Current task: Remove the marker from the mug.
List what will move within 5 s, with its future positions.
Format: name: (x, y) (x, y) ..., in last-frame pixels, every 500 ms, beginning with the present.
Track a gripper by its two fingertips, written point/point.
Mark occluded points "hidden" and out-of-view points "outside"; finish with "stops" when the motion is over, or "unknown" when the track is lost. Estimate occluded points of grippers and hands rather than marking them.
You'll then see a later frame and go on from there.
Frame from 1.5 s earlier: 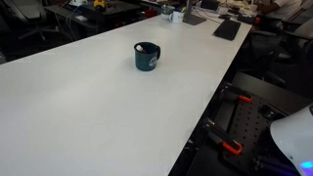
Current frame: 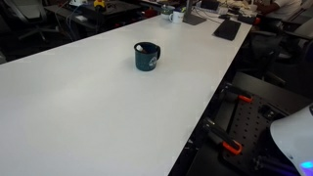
gripper: outside outside outside outside outside outside outside (144, 4)/outside (138, 15)/outside (140, 23)/(120, 10) (147, 32)/(128, 21)

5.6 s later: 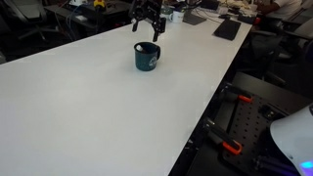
gripper: (154, 41)/(136, 32) (155, 39)/(137, 30) (148, 34)/(131, 24) (144, 38)/(127, 27) (145, 39)/(127, 28) (144, 46)/(127, 37) (143, 46)/(125, 37) (144, 47)/(126, 38) (148, 46)/(128, 37) (150, 48)/(130, 39) (150, 50)/(134, 43)

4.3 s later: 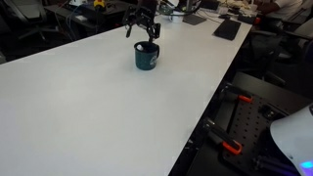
dark green mug: (146, 55) (144, 55) (142, 54) (141, 54) (139, 52) (137, 50) stops
white marker with orange cap: (145, 54) (144, 53) (142, 53) (140, 53) (138, 52) (136, 50) (134, 45) (136, 33) (136, 14) (133, 14) (135, 38)
gripper: (149, 47)/(129, 38) (151, 49)/(132, 41) (148, 51)/(137, 46) (144, 49)/(140, 47) (144, 48)/(140, 46) (142, 44)/(137, 42) (142, 38)/(137, 36) (144, 25)/(140, 23) (145, 4)/(140, 1) (144, 5)/(140, 2) (148, 29)/(144, 27)

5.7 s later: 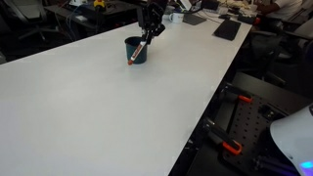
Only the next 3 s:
white marker with orange cap: (136, 53) (136, 57) (136, 59) (136, 61) (134, 66) stops
gripper: (148, 44)/(144, 42) (147, 48)/(143, 46) (147, 50)/(143, 48) (147, 51)/(143, 48) (151, 52)/(142, 47) stops

